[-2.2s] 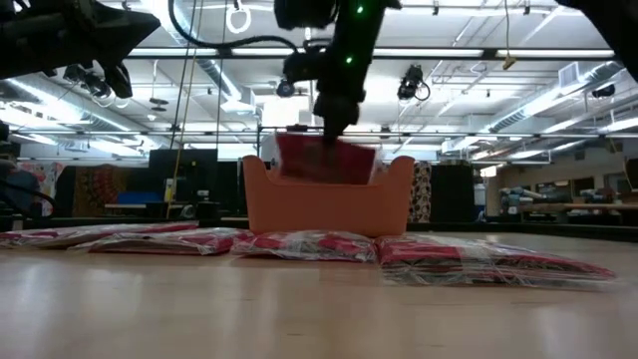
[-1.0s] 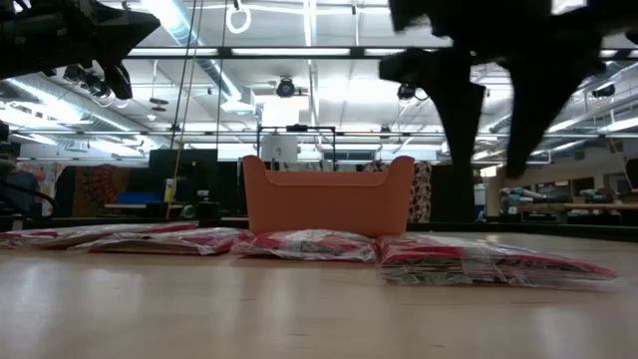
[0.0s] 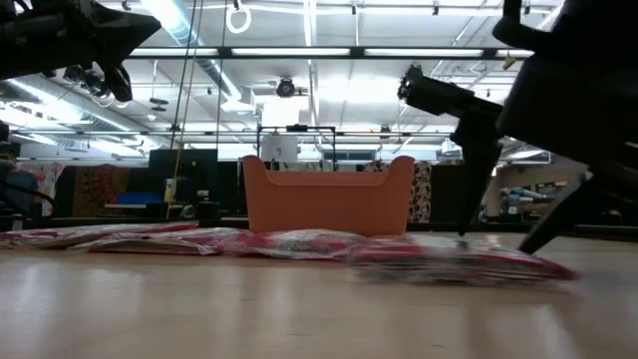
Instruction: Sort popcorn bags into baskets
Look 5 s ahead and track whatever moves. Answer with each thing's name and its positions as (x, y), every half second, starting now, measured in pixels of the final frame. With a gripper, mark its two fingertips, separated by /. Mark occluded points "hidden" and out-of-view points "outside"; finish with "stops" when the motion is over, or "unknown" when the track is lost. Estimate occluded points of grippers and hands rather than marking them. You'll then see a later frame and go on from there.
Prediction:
red popcorn bag: (459, 260) (421, 256) (379, 177) (345, 121) (338, 160) (331, 198) (325, 228) (325, 228) (324, 218) (319, 164) (320, 124)
robot's right gripper: (515, 265)/(465, 239) (499, 269)/(496, 268) (433, 124)/(433, 124) (365, 83)/(365, 83) (351, 117)/(351, 117) (307, 111)/(306, 112) (311, 193)/(312, 183) (319, 225)/(318, 210) (324, 229)/(324, 228) (321, 134)/(321, 134) (321, 110)/(321, 110)

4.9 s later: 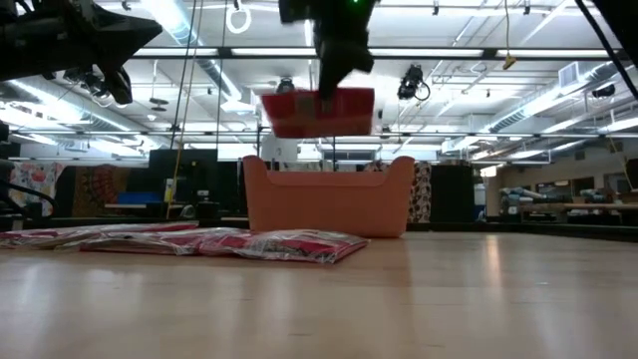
red popcorn bag: (318, 113) (329, 168) (334, 190) stops
red popcorn bag: (290, 246) (290, 246) (287, 246) (282, 246) (277, 245) (276, 245) (263, 239) (288, 238) (331, 241) stops
robot's right gripper: (321, 95)/(321, 94) (341, 152)/(341, 150) (314, 147)/(305, 145) (367, 226)/(341, 204) (354, 250)/(327, 227) (352, 251)/(322, 233) (339, 251)/(337, 250) (322, 159)/(321, 159) (328, 104)/(327, 103) (340, 159)/(321, 155) (332, 205)/(304, 199)

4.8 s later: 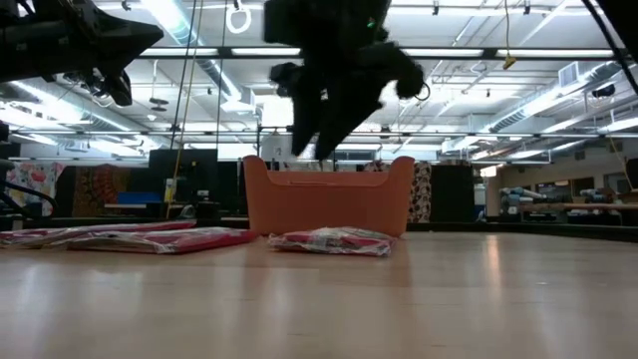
red popcorn bag: (331, 241) (332, 241) (337, 240) (323, 218) (303, 162) (309, 143) (328, 183) stops
robot's left gripper: (163, 34)/(162, 32) (163, 35)/(162, 32) (163, 35)/(162, 32) (163, 35)/(162, 32) (163, 34)/(162, 32) (163, 35)/(162, 32) (163, 35)/(162, 33) (155, 41)/(153, 38) (170, 57)/(169, 54) (180, 58)/(179, 55) (194, 124)/(194, 123)
robot's right gripper: (321, 160)/(299, 156) (349, 230)/(323, 226) (360, 245)/(346, 243) (336, 215)/(336, 215) (312, 156)/(312, 156) (317, 130)/(317, 130) (333, 159)/(335, 160) (321, 124)/(323, 124) (333, 130)/(335, 131) (376, 108)/(373, 109) (385, 66)/(383, 69)

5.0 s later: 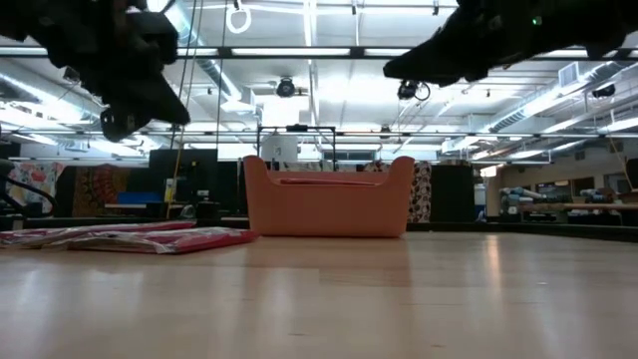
red popcorn bag: (88, 234) (88, 234) (88, 234) (88, 234) (84, 235) (140, 194) (197, 153) (255, 119) (318, 109) (313, 158) (315, 166)
robot's left gripper: (194, 124)/(194, 123) (195, 159)/(197, 158) (145, 225)/(161, 232) (151, 221)/(169, 228) (137, 244)/(147, 252) (143, 222)/(143, 222) (187, 154)/(187, 154) (290, 76)/(290, 76) (324, 78)/(324, 78) (319, 130)/(320, 132) (340, 108)/(348, 104)
robot's right gripper: (385, 66)/(383, 69) (389, 62)/(385, 66) (408, 75)/(403, 78) (405, 80)/(400, 83) (406, 78)/(400, 81) (408, 76)/(401, 79) (408, 76)/(401, 79) (428, 130)/(423, 128) (431, 126)/(426, 125) stops

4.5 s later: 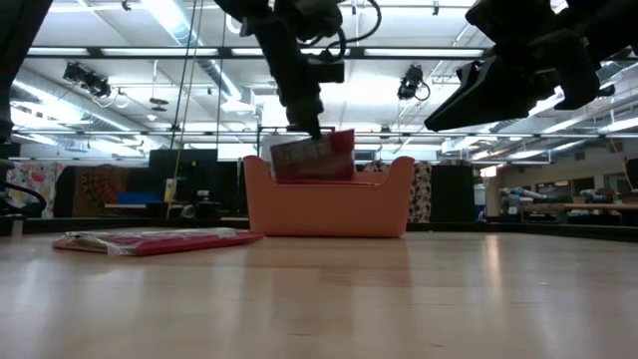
red popcorn bag: (157, 242) (157, 242) (157, 242) (157, 242) (157, 238) (183, 200) (260, 134) (318, 133) (320, 167) (322, 174) (322, 174)
red popcorn bag: (313, 158) (315, 166) (316, 174) (317, 177) stops
robot's left gripper: (319, 130)/(320, 132) (340, 108)/(348, 104) (264, 162)/(278, 165) (215, 221)/(235, 239) (186, 241)/(195, 259) (182, 206)/(182, 206) (291, 82)/(292, 82) (320, 114)/(320, 115) (312, 128)/(316, 131) (297, 114)/(300, 114) (282, 111)/(285, 110)
robot's right gripper: (430, 126)/(426, 125) (430, 125)/(426, 124) (426, 113)/(420, 114) (424, 113)/(418, 114) (422, 108)/(416, 109) (423, 108)/(417, 109) (423, 109)/(417, 110) (423, 109)/(417, 110) (424, 121)/(419, 121) (451, 107)/(448, 108) (490, 98)/(489, 98)

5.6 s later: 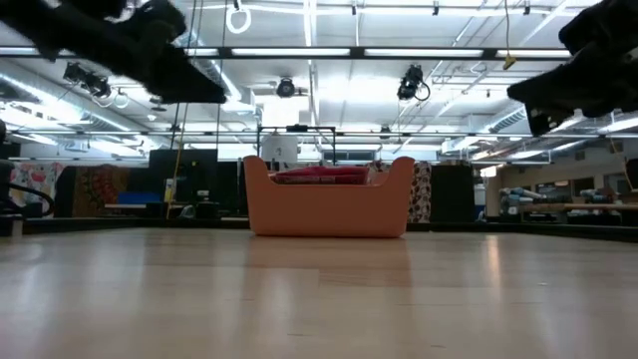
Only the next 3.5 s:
robot's left gripper: (229, 98)/(230, 94) (198, 95)/(197, 89) (179, 71)/(173, 66) (152, 61)/(149, 59) stops
robot's right gripper: (508, 93)/(507, 93) (512, 53)/(511, 54) (503, 49)/(502, 50) stops

